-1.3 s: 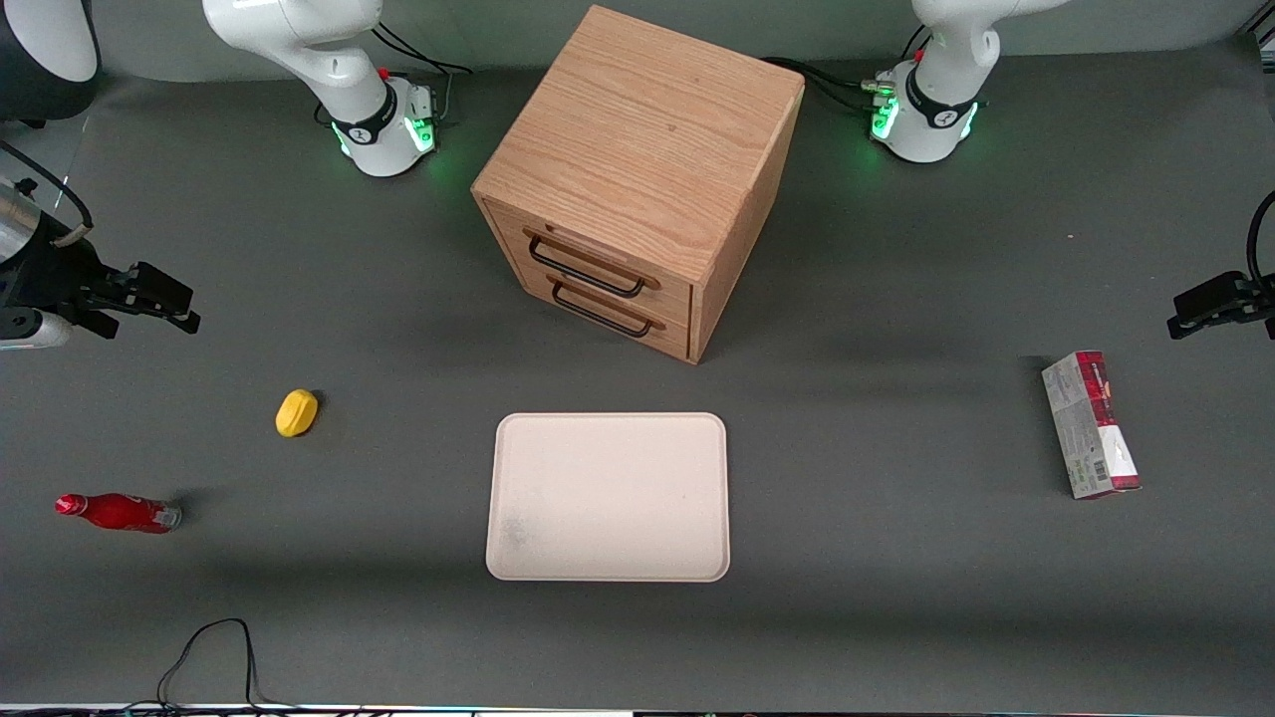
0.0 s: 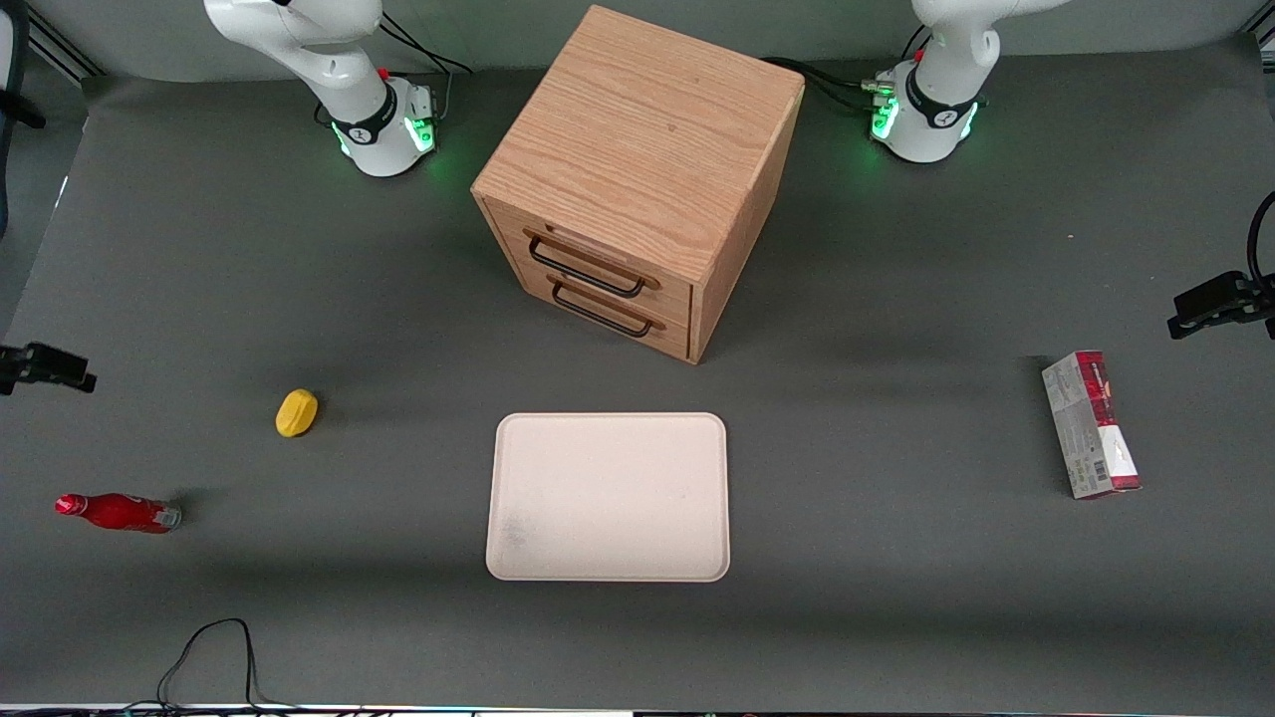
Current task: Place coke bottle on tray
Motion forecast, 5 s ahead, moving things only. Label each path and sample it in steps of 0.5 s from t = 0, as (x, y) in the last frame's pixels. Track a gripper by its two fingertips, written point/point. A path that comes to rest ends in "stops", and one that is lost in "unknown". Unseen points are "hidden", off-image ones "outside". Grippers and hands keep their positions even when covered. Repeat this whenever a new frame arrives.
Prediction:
red coke bottle: (124, 512) (124, 512) (124, 512) (124, 512) (124, 511) (126, 508) (128, 504) (198, 480) (382, 453) (462, 498) (499, 515)
gripper: (20, 387)/(95, 384) (15, 469)/(87, 462) (33, 505)/(100, 498) (49, 517)/(111, 512) (79, 521)/(103, 520) (84, 522)/(105, 521) (75, 520)/(97, 522) (96, 479)/(123, 483) (335, 453)/(361, 459) (443, 506)/(465, 510) (466, 517)/(487, 520)

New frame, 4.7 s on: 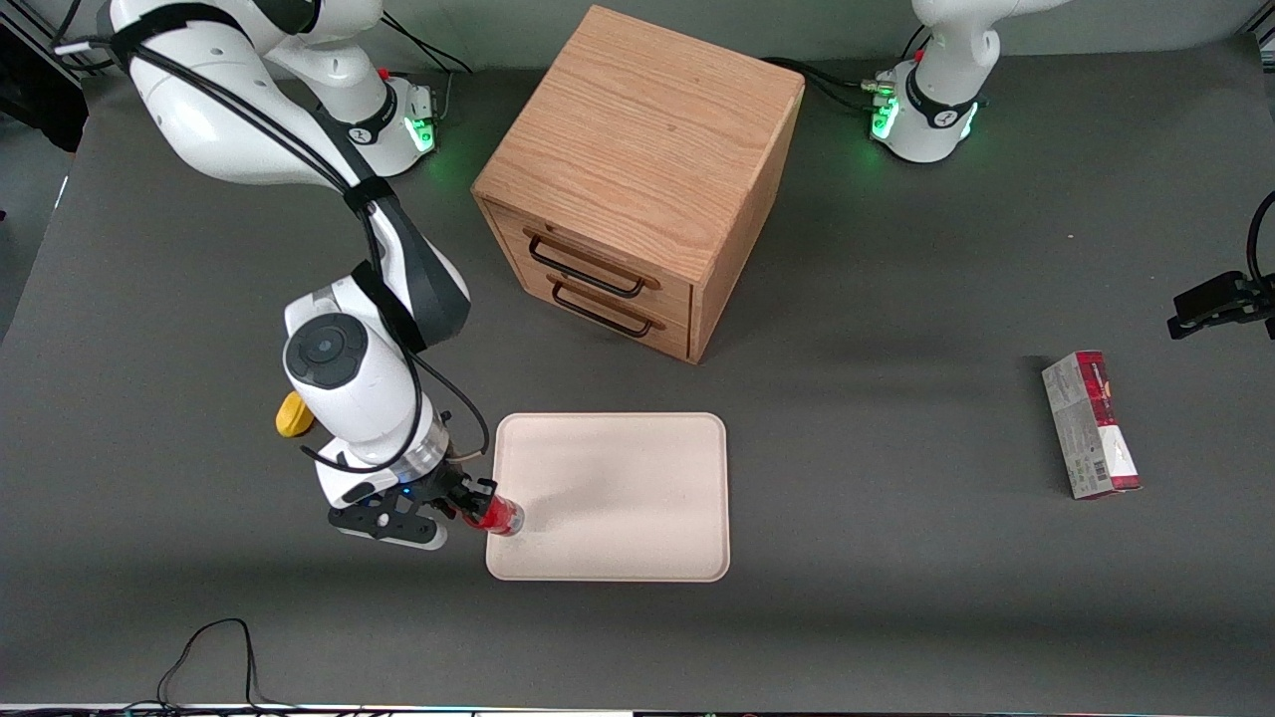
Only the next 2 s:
red coke bottle: (488, 512) (504, 516) stops
gripper: (456, 514)/(478, 518) (470, 518)/(491, 522) (474, 523)/(501, 527) (446, 519)/(507, 526) (322, 461)/(395, 460)

